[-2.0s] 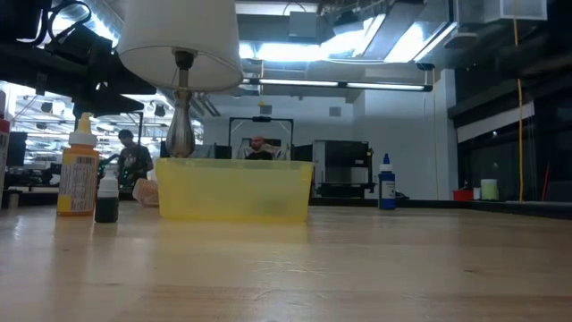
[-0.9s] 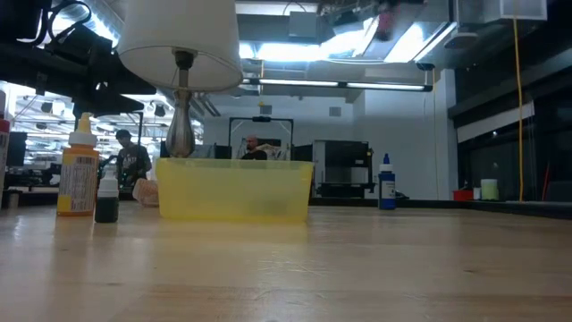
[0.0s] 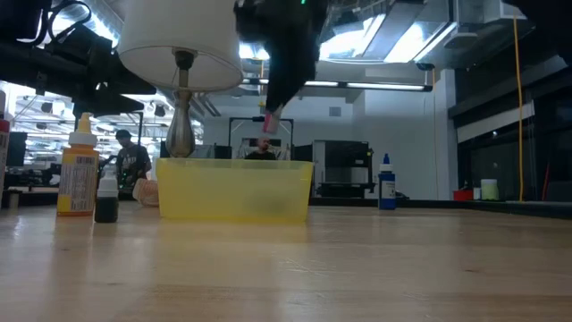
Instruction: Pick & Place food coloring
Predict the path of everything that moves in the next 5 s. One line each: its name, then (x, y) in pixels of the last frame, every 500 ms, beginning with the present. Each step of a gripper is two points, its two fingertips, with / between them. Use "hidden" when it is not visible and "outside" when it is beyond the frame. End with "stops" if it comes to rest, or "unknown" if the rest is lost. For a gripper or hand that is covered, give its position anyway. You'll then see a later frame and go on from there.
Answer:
small pink food coloring bottle: (273, 116) (262, 165) hidden hidden hidden hidden hidden hidden hidden hidden hidden
robot's right gripper: (269, 115)/(271, 117) (260, 159)/(263, 160) (248, 169)/(250, 169) (251, 184)/(254, 183) (261, 193)/(263, 192) (262, 192)/(266, 190) (256, 179)/(261, 177) (260, 133)/(266, 135) (274, 84)/(279, 90) (363, 34)/(352, 50) outside/(516, 27)

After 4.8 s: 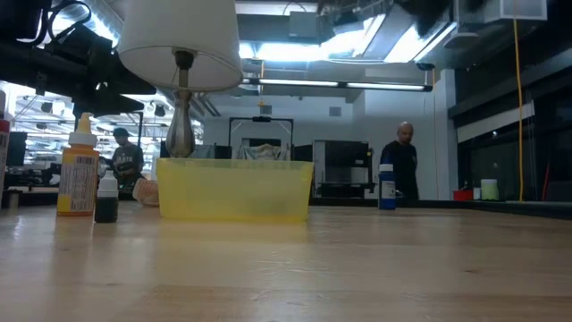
robot's right gripper: (489, 7)/(433, 35) outside outside outside outside outside outside outside outside outside (291, 65)/(292, 69)

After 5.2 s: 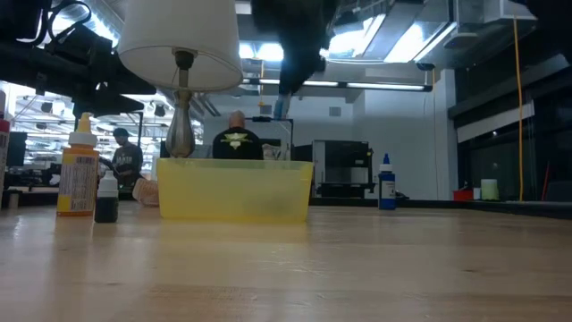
small blue food coloring bottle: (282, 104) (278, 160) hidden hidden hidden hidden hidden hidden hidden hidden hidden
robot's right gripper: (282, 100)/(284, 103) (277, 159)/(279, 160) (273, 179)/(275, 179) (279, 190)/(282, 190) (271, 181)/(278, 183) (269, 133)/(274, 137) (268, 39)/(266, 51) outside outside outside outside

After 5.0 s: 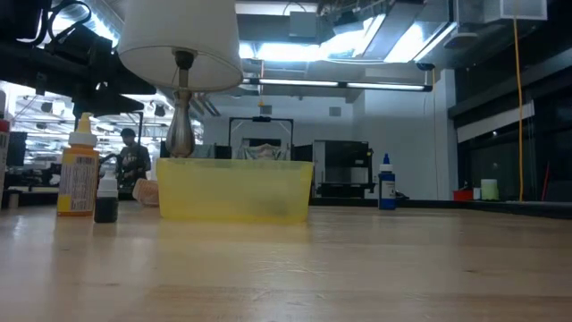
small dark food coloring bottle: hidden hidden hidden hidden hidden (450, 24) (332, 65) (277, 124) (269, 172) (276, 190) (277, 197)
robot's right gripper: outside (126, 71)/outside outside outside outside outside (327, 54)/(325, 60) (273, 121)/(274, 123) (264, 169)/(266, 169) (275, 189)/(276, 189) (272, 189)/(273, 189)

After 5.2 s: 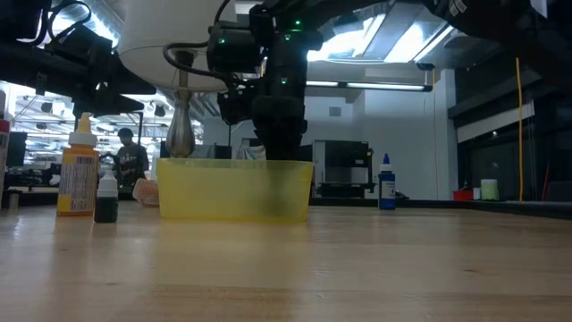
robot's right gripper: (272, 189)/(273, 189) (262, 165)/(266, 167) (267, 118)/(275, 125) (375, 77)/(373, 96) outside/(540, 62) outside outside outside outside outside outside

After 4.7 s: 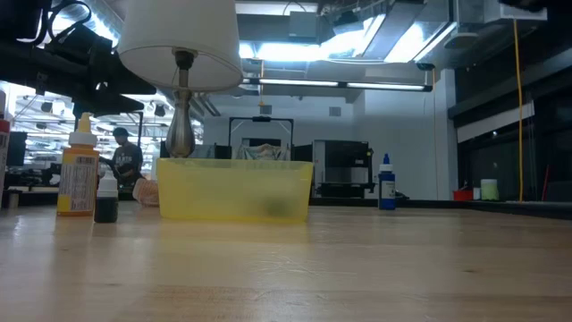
large red food coloring bottle: hidden (450, 20) (388, 69) (326, 117) (289, 160) (284, 169) (282, 174) stops
robot's right gripper: outside outside (314, 30)/(314, 42) (287, 111)/(290, 116) (286, 138)/(289, 141) (281, 145)/(284, 148) (282, 119)/(287, 127) (300, 85)/(301, 100) (512, 18)/(450, 60) outside outside

